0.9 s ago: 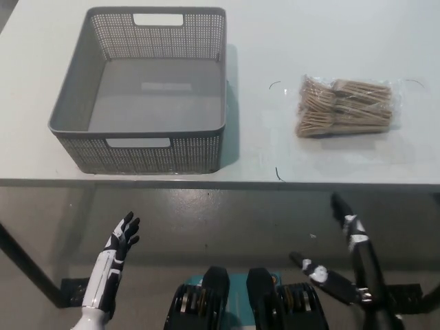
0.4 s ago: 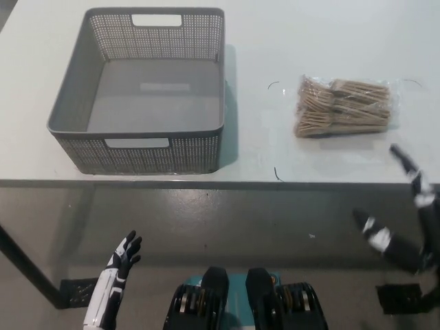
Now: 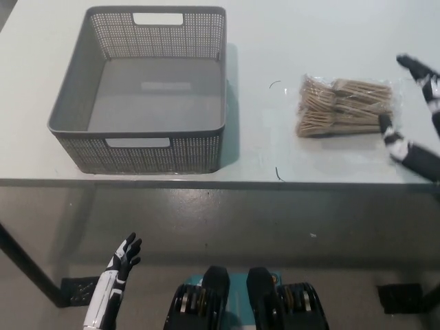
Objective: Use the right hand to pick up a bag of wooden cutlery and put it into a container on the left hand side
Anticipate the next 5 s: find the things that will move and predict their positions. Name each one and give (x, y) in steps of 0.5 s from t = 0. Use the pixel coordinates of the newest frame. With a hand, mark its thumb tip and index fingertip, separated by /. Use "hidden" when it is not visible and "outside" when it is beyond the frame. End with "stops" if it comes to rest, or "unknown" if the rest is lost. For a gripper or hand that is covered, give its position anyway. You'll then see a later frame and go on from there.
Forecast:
bag of wooden cutlery: (345, 107) (345, 107) (345, 107) (345, 107) (345, 107) (345, 107) (345, 108) (344, 109) (337, 114) (328, 113) (327, 107)
left hand: (125, 258)/(134, 233) (128, 258)/(136, 234) (129, 259)/(137, 234) (129, 258)/(137, 234) (129, 259)/(137, 234) (134, 265)/(139, 235) (139, 264)/(141, 232) (141, 263)/(144, 231) (147, 257)/(149, 224) (150, 253)/(151, 220) (150, 246)/(150, 213)
right hand: (383, 116)/(398, 58) (359, 50)/(357, 7) (341, 83)/(342, 43) (365, 53)/(354, 17) (353, 69)/(353, 32) (353, 103)/(350, 75) (349, 107)/(345, 78) (344, 120)/(343, 88) (334, 126)/(331, 94) (325, 122)/(321, 90) (324, 112)/(318, 76)

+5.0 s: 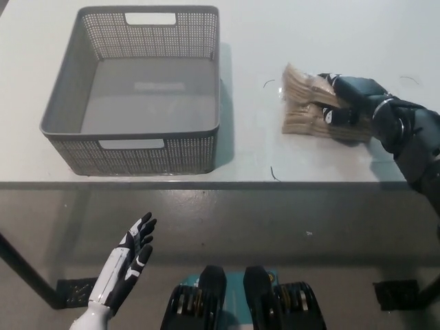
bag of wooden cutlery: (327, 107) (335, 80) (342, 33) (247, 19) (173, 19) (153, 76) (157, 99) stops
left hand: (150, 246)/(150, 213) (148, 252)/(148, 219) (146, 263)/(146, 232) (148, 275)/(147, 244) (155, 282)/(153, 251) (164, 281)/(160, 251) (172, 285)/(167, 249) (168, 282)/(169, 248) (158, 278)/(167, 248) (134, 249)/(148, 221) (125, 237)/(138, 209)
right hand: (324, 112)/(318, 76) (333, 72)/(344, 50) (349, 10)/(368, 3) (252, 4)/(271, 1) (176, 1)/(196, 0) (144, 12)/(165, 0) (160, 8)/(184, 0) (235, 2)/(264, 0) (303, 128)/(333, 92) (319, 245)/(348, 196) (304, 249)/(325, 204)

